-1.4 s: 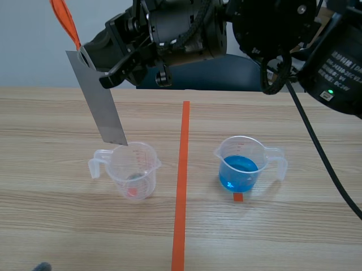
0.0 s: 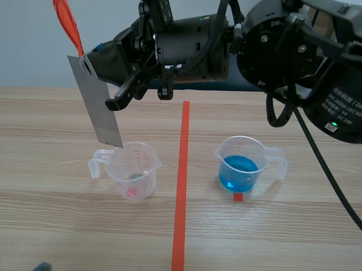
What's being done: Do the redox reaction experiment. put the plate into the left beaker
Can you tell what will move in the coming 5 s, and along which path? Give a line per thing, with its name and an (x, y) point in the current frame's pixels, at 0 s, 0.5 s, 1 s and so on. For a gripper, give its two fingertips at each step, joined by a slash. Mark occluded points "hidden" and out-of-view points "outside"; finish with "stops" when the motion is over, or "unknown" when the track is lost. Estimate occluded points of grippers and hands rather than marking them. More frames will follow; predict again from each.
metal plate with red loop: (96, 101) (97, 87) (112, 96) (120, 118) (127, 133) (129, 141) (129, 148) (129, 155) (125, 164) (121, 171) (120, 180)
robot's right gripper: (92, 61)/(93, 61) (97, 40)/(97, 39) (111, 61)/(112, 61) (122, 85)/(123, 84) (127, 101)/(127, 101) (129, 112)/(130, 111) (123, 127)/(124, 127) (130, 133)/(131, 132) (112, 161)/(141, 122) (112, 161)/(141, 122) (110, 158)/(140, 119)

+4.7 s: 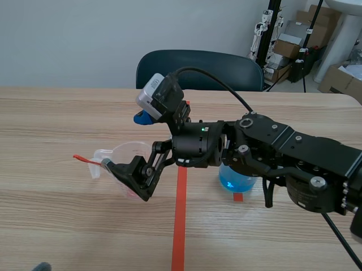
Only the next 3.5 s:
metal plate with red loop: (119, 174) (120, 179) (120, 178) (120, 178) (120, 178) (120, 178) (120, 180) (119, 183)

